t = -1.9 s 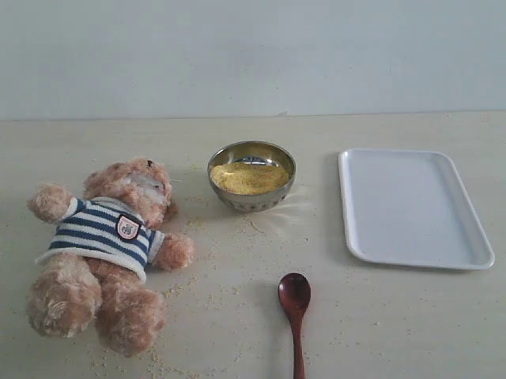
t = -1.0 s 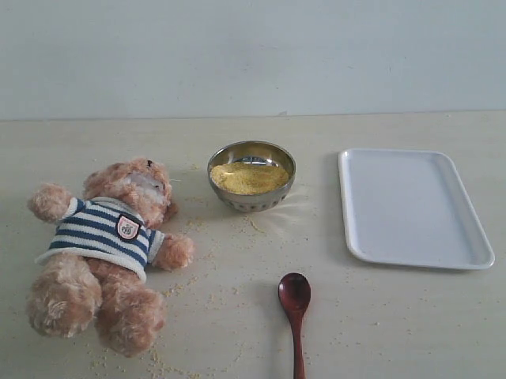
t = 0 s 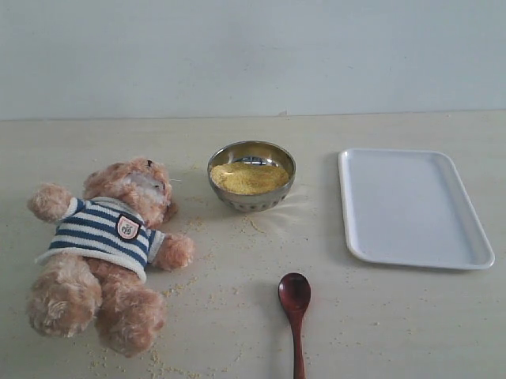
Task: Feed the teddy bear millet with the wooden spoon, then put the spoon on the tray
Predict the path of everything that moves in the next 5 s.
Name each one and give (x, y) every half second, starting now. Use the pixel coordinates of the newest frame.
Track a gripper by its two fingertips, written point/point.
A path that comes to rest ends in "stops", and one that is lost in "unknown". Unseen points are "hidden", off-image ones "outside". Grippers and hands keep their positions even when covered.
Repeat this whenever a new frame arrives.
teddy bear in striped sweater: (108, 253) (108, 253) (108, 253) (108, 253) (108, 253) (108, 253) (112, 249) (109, 254) (70, 251) (81, 249) (104, 270)
robot's left gripper: outside (55, 137)/(121, 136) (20, 170)/(85, 173) (21, 225)/(85, 227) (39, 235)/(100, 235) (42, 231)/(114, 227) (77, 244)/(142, 240) (98, 241)/(127, 241) (46, 231)/(79, 228) (64, 233)/(91, 236) (128, 207)/(145, 222)

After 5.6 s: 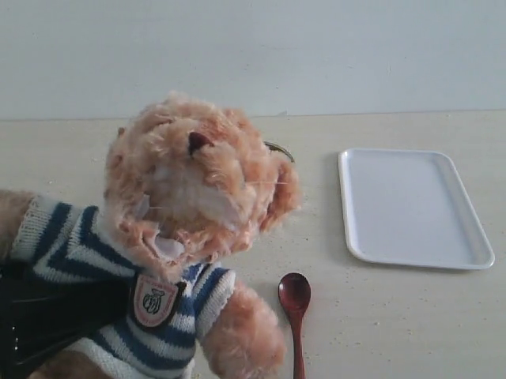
teddy bear in striped sweater: (130, 296) (77, 241) (68, 237) (68, 238) (70, 242) stops
robot's left gripper: (130, 261)/(143, 287) (62, 221)/(80, 229) (51, 218)/(71, 225) (49, 219)/(70, 225) (51, 224)/(71, 230) (52, 228)/(72, 234) stops
robot's right gripper: outside outside outside outside outside outside (451, 235)/(480, 234) (446, 230)/(477, 219) (440, 228)/(472, 219) (455, 253)/(487, 242) (484, 256)/outside

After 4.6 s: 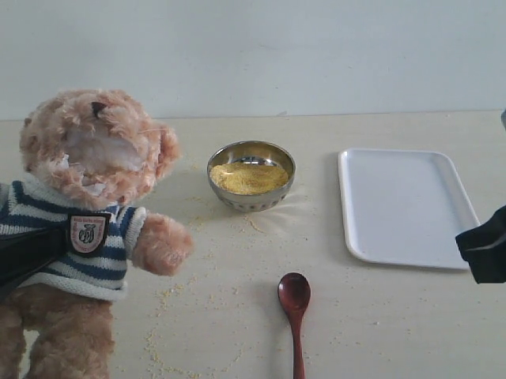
dark red wooden spoon: (296, 322) (296, 322) (296, 322) (296, 322) (296, 322) (296, 322) (296, 322) (296, 322) (296, 322) (294, 326) (291, 331)
robot's right gripper: (460, 253)/(492, 241) (479, 228)/outside (375, 207)/(402, 197) (238, 265)/(268, 239) (319, 306)/(348, 286) (290, 367)/(326, 356) (281, 374)/(316, 368) (282, 377)/(317, 375) (273, 377)/(308, 373) outside outside

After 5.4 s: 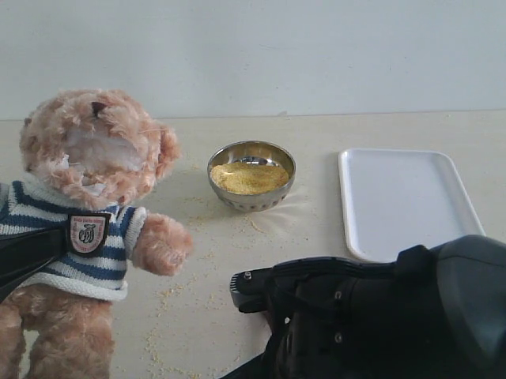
dark red wooden spoon: (289, 336) hidden hidden hidden hidden hidden hidden hidden hidden (300, 150) (296, 159)
robot's right gripper: outside (372, 312)/(385, 301) (362, 209)/(371, 193) (332, 174)/(335, 158) (379, 152)/(383, 136) (372, 145)/(373, 129) (352, 138)/(348, 125) (315, 131)/(315, 118) (326, 143)/(325, 130) (336, 164)/(335, 152) (333, 178)/(332, 166)

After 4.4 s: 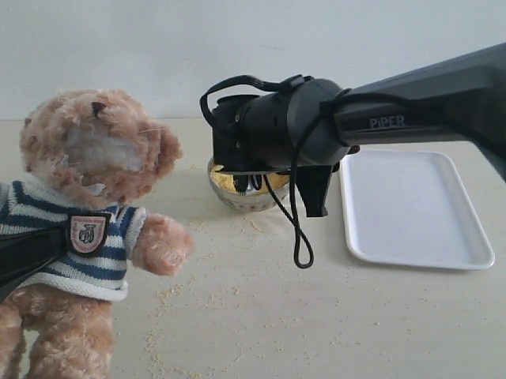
dark red wooden spoon: (300, 148) (297, 157) (294, 164) (296, 164) (304, 165) (311, 166) (305, 171) (298, 176) (294, 174) (291, 167) (288, 161)
robot's right gripper: (336, 159)/(335, 147) (334, 176)/(333, 164) (331, 180)/(330, 168) (330, 175)/(330, 163) (320, 182)/(322, 170) (344, 176)/(346, 164) (336, 182)/(337, 170) (325, 190)/(327, 178) (311, 189)/(315, 178) (325, 193)/(330, 183) (320, 183)/(327, 172)

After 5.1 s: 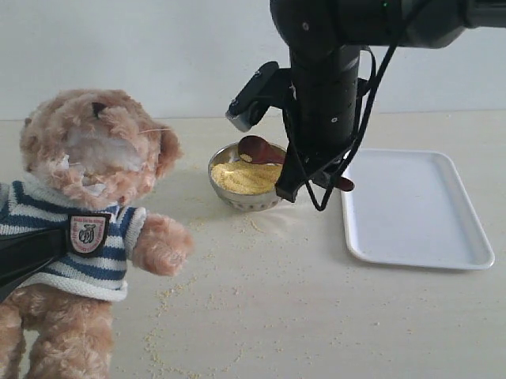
dark red wooden spoon: (288, 161) (236, 130) (215, 81) (212, 126) (196, 169) (178, 184) (166, 182) hidden hidden hidden (273, 62)
robot's right gripper: (321, 184)/(327, 174) (277, 165)/(286, 155) (265, 131)/(277, 119) (294, 183)/(305, 169) (239, 240)/(250, 219) (241, 241)/(249, 222) (222, 213)/(229, 194) (211, 178)/(208, 159) (195, 162)/(191, 141) (244, 166)/(242, 144) (289, 125)/(294, 103)

